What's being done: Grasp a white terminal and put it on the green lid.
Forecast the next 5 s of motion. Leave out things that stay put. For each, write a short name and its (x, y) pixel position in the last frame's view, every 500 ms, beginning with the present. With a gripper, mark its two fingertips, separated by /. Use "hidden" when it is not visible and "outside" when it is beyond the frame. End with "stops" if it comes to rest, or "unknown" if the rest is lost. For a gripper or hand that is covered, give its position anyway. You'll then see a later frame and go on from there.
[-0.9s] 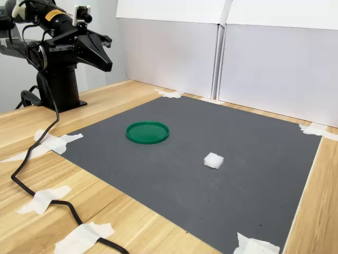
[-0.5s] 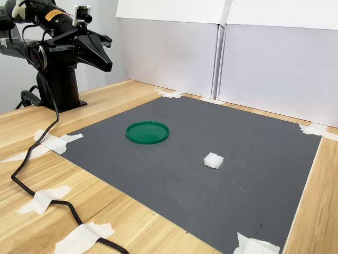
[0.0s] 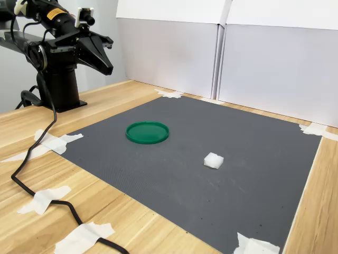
white terminal block: (214, 161) (214, 161) (214, 161) (214, 161) (214, 161) (214, 161) (214, 161) (214, 161) (212, 156) (201, 131) (190, 107)
gripper: (109, 73)/(109, 73) (122, 61)/(122, 61) (129, 65)/(129, 65) (152, 77)/(153, 80) (175, 83)/(182, 90) (206, 101)/(214, 115) (207, 136)/(217, 157) (208, 146)/(218, 169) (206, 152)/(214, 174) (208, 156)/(213, 168) (192, 110)/(197, 117)

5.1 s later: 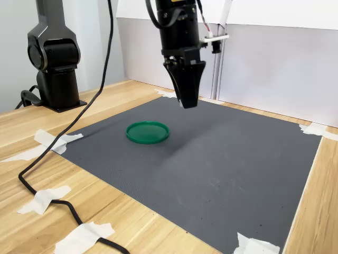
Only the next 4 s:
white terminal block: (187, 102) (172, 108) (156, 113) (145, 121) (142, 124) (139, 126) stops
gripper: (184, 101)/(189, 107) (145, 95)/(147, 101) (145, 107)/(148, 113) (143, 118)/(145, 126) (141, 118)/(144, 129) (150, 103)/(153, 109) (154, 9)/(154, 9) (138, 15)/(138, 15) (119, 44)/(119, 44)

